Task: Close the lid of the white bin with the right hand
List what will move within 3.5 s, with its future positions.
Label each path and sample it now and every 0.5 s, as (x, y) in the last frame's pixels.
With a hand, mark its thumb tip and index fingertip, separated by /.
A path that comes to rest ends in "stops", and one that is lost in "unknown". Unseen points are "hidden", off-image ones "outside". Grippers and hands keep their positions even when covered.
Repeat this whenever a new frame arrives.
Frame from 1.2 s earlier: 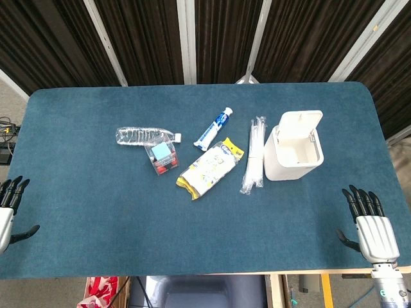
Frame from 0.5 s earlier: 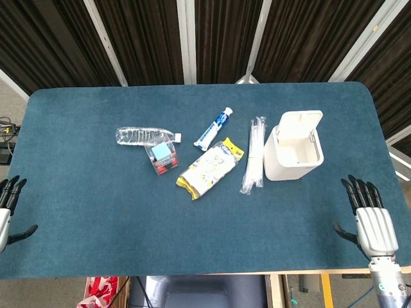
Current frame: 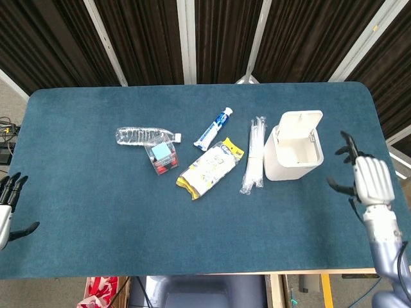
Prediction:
white bin lid: (299, 124) (299, 124) (299, 124) (297, 126) (297, 134) (297, 143) stops
right robot hand: (328, 178)/(342, 132) (319, 140)/(325, 98) (306, 124)/(302, 104) (305, 127)/(299, 114) (307, 143)/(299, 131) (307, 160)/(298, 148) (303, 167)/(294, 156) (301, 167)/(292, 157)

